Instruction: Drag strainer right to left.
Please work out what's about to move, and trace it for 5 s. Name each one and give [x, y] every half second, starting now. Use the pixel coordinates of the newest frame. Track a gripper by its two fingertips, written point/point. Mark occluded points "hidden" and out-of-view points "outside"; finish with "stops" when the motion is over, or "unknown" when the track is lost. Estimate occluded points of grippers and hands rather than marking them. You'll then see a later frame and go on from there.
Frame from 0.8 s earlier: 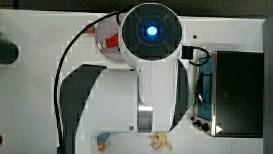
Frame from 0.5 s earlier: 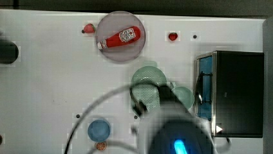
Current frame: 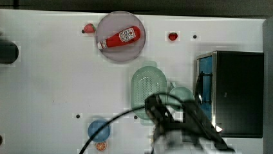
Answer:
green oval strainer: [148, 93] [148, 93] [148, 93] [147, 92] [145, 92] [138, 90] [123, 89] [110, 90] [102, 91] [91, 89] [80, 90]
gripper: [175, 125]/[156, 99] [152, 110]/[143, 90] [143, 100]/[140, 82] [142, 104]/[139, 87] [131, 103]/[129, 86] [125, 103]/[124, 86] [112, 99]/[111, 82] [96, 104]/[95, 87] [88, 100]/[87, 82] [78, 93]/[78, 76] [69, 98]/[69, 81]

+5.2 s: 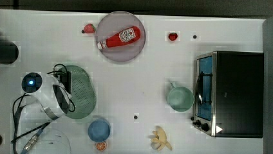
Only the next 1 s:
green oval strainer: [77, 92] [71, 93] [66, 93]
gripper: [65, 99]/[65, 82] [52, 99]/[53, 82] [61, 108]/[61, 91]

